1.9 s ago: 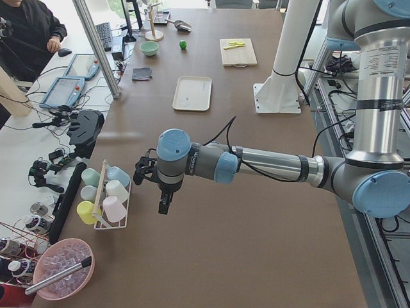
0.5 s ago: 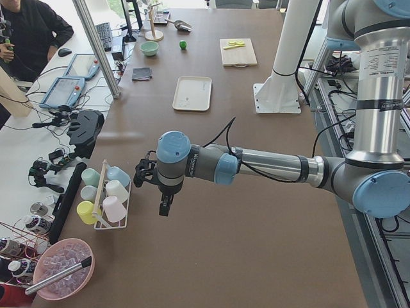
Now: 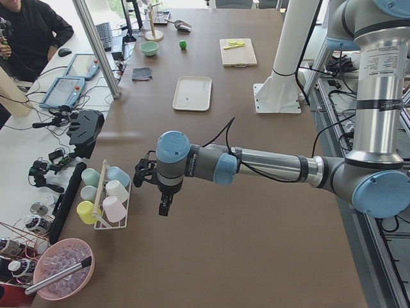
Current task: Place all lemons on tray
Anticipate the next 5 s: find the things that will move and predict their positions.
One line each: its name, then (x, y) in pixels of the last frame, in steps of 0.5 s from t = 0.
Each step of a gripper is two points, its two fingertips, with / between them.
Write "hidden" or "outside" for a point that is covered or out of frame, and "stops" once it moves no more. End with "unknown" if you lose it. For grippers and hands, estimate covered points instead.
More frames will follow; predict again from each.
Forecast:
left gripper: (163, 216)/(164, 212) (160, 213)/(161, 210) (158, 210)/(159, 207) (153, 207)/(155, 204) (145, 204)/(146, 201) (144, 199)/(145, 196) (147, 193)/(148, 190) (148, 189)/(149, 185) (147, 187)/(148, 184) stops
right gripper: outside outside outside outside (195, 9)/(195, 7) (192, 16)/(192, 14) (186, 28)/(186, 25) (183, 37)/(183, 33) (183, 43)/(183, 38) (183, 48)/(183, 43) (181, 47)/(182, 43)

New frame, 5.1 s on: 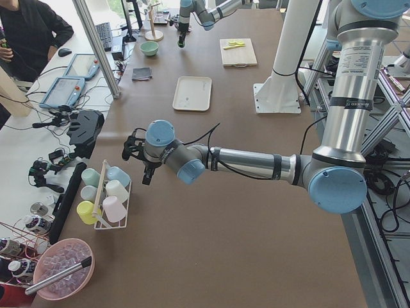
yellow lemon: hidden (169, 151) (169, 151) (169, 151) (169, 150) (169, 148) (171, 131) (173, 114) (177, 101) (182, 99) (187, 97)
green lime: (181, 44) (178, 38) (178, 36) (179, 37) (180, 41) (181, 45) (183, 50) (185, 55) (186, 59) hidden hidden
left gripper: (145, 185)/(147, 182) (149, 175)/(150, 172) (155, 161)/(157, 156) (160, 154)/(162, 148) (162, 155)/(166, 148) (165, 155)/(169, 147) (168, 138)/(171, 130) (172, 121)/(174, 112) (176, 108)/(178, 100) (181, 106)/(183, 98) (187, 104)/(189, 96)
right gripper: (181, 47)/(182, 42) (178, 41)/(179, 37) (177, 38)/(178, 34) (178, 40)/(179, 35) (179, 43)/(181, 39) (181, 47)/(182, 43) (183, 52)/(184, 48) (185, 57)/(186, 53) (187, 63)/(188, 59) (189, 71)/(190, 66) (191, 78)/(191, 74)

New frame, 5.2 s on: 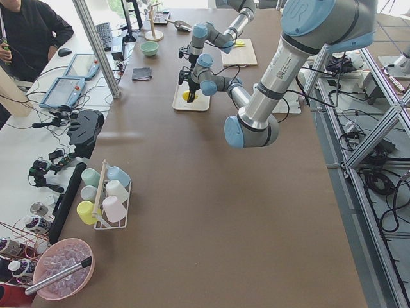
left gripper: (189, 103)/(191, 95) (190, 105)/(191, 98) (188, 104)/(190, 97) (175, 106)/(177, 100) (160, 123)/(161, 117) (154, 147)/(153, 142) (149, 172)/(145, 168) (150, 190)/(146, 186) (152, 208)/(148, 204) (152, 217)/(149, 213) (152, 218)/(149, 214)
right gripper: (192, 81)/(192, 77) (192, 83)/(193, 78) (189, 78)/(190, 74) (181, 63)/(181, 58) (177, 43)/(177, 39) (182, 25)/(182, 23) (188, 8)/(188, 6) outside outside outside outside

